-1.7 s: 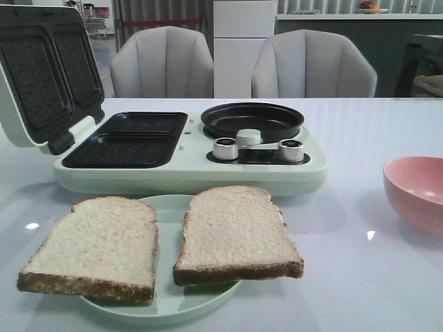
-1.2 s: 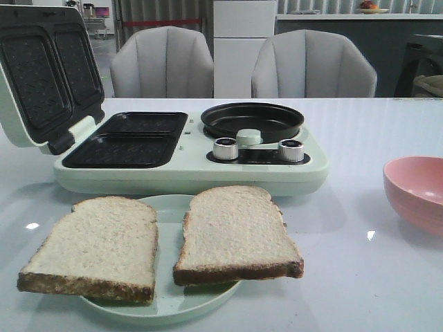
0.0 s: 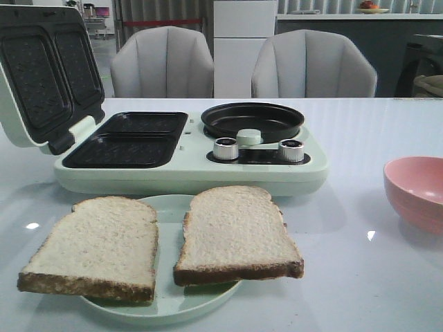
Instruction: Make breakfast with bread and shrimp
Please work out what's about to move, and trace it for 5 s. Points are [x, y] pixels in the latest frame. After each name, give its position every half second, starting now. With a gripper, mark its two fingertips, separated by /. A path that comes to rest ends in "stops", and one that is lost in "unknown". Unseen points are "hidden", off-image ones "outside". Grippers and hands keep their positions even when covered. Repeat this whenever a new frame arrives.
bread slice: [96, 249] [96, 249] [96, 249] [96, 249] [96, 249] [97, 249] [104, 246] [101, 221] [96, 144] [121, 28] [146, 64]
robot's left gripper: outside outside outside outside [41, 212]/[39, 303] [61, 212]/[59, 286] [69, 217]/[67, 276] [56, 242]/[54, 263] outside/[3, 111] outside [103, 22]/[108, 34]

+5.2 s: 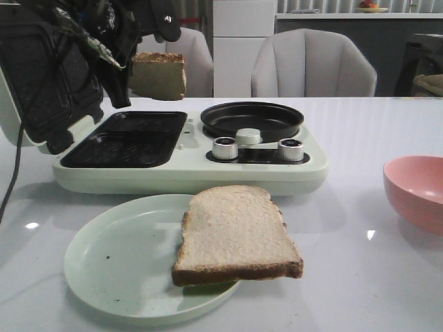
bread slice: [156, 76] [152, 92] [151, 99] [150, 106] [148, 114] stops
robot's left gripper: [115, 34]/[120, 45] [120, 60]/[124, 70] [117, 57]/[126, 79] [111, 70]/[123, 99] [76, 14]/[99, 46] [20, 14]/[63, 35] outside stops
robot's right gripper: outside outside outside outside outside outside outside outside [356, 231]/[405, 248] [264, 228]/[317, 252] [241, 235]/[288, 259]

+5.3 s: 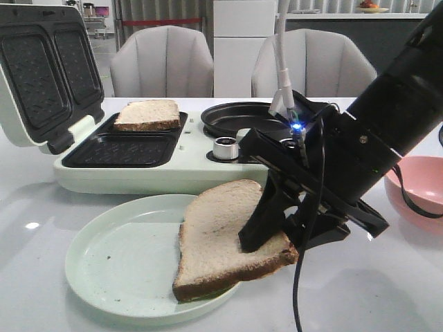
bread slice: [230, 240] [233, 189] [182, 118] [115, 94] [114, 119] [113, 140] stops
robot's right gripper: [249, 240]/[272, 252] [247, 184]/[268, 196] [184, 54]/[203, 71] [122, 88]/[138, 102] [114, 105]/[144, 129] [181, 64]/[215, 77] [331, 18]/[376, 13] outside outside stops

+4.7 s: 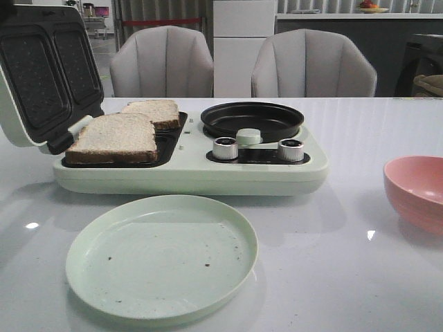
mint green sandwich maker lid: [44, 75] [44, 75] [44, 75] [44, 75] [54, 80] [111, 108] [125, 117] stops
robot's left gripper: outside outside outside outside outside [50, 31]/[57, 27] [124, 44]/[129, 40] [164, 27]/[171, 23] [78, 69]/[82, 70] [37, 56]/[43, 57] [37, 56]/[43, 57]

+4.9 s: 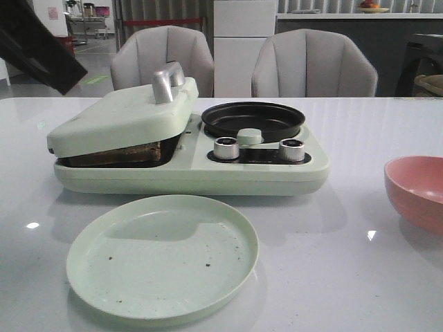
pink bowl: [424, 194] [424, 194] [424, 194] [422, 176] [393, 100] [334, 12] [286, 12] [264, 8] [271, 24] [270, 50] [285, 42]
shrimp: hidden hidden hidden hidden [402, 110] [334, 26] [289, 36] [261, 41] hidden [250, 113] [238, 126]
robot's right gripper: outside outside outside outside outside outside outside outside outside [274, 4]/outside outside

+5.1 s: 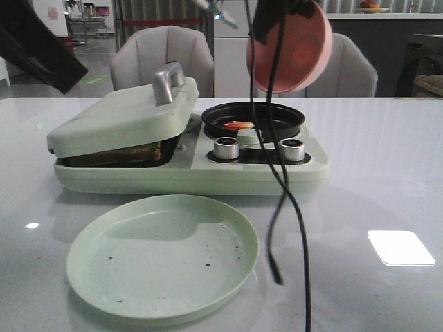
pink bowl: [289, 48] [406, 87] [437, 155] [429, 184] [426, 196] stops
robot's left gripper: [37, 55]/[43, 56] [37, 55]/[43, 56] [37, 55]/[43, 56] [37, 55]/[43, 56] [37, 55]/[43, 56] [37, 55]/[43, 56] [37, 55]/[43, 56] [40, 48]/[47, 49] [7, 43]/[16, 45] outside/[7, 43] outside

